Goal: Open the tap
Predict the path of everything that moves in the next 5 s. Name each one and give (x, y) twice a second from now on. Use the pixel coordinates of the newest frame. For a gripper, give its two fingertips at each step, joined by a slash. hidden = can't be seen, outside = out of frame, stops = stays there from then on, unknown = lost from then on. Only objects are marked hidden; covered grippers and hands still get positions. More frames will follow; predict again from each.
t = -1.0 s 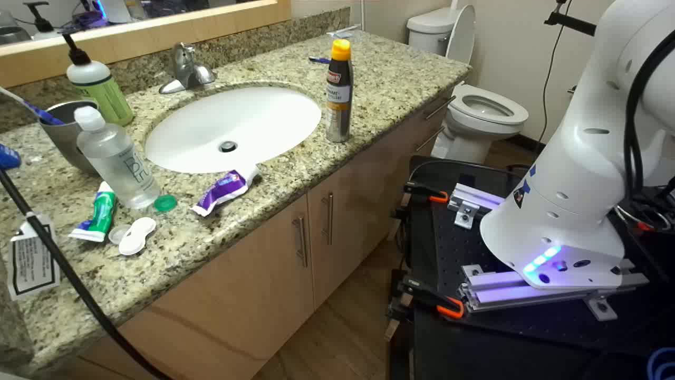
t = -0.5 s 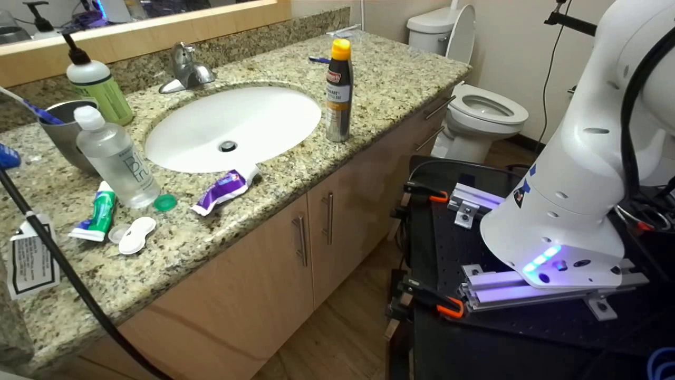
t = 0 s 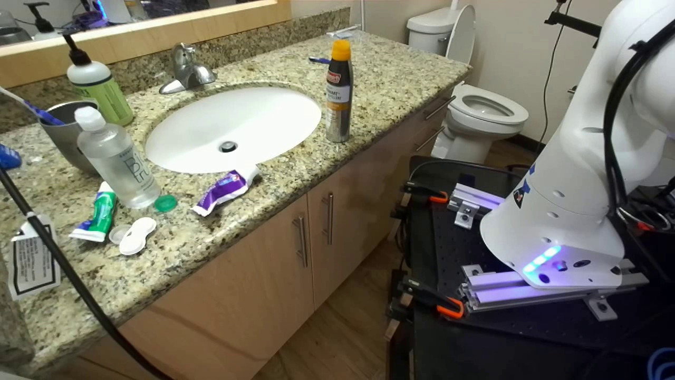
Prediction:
robot gripper: outside outside (215, 30)/(262, 23) (200, 46)/(244, 42) (183, 49)/(228, 48) (181, 55)/(226, 52) (181, 60)/(225, 55) (180, 59)/(218, 58) (183, 59)/(207, 59) (177, 49)/(194, 54) (169, 25)/(185, 34)

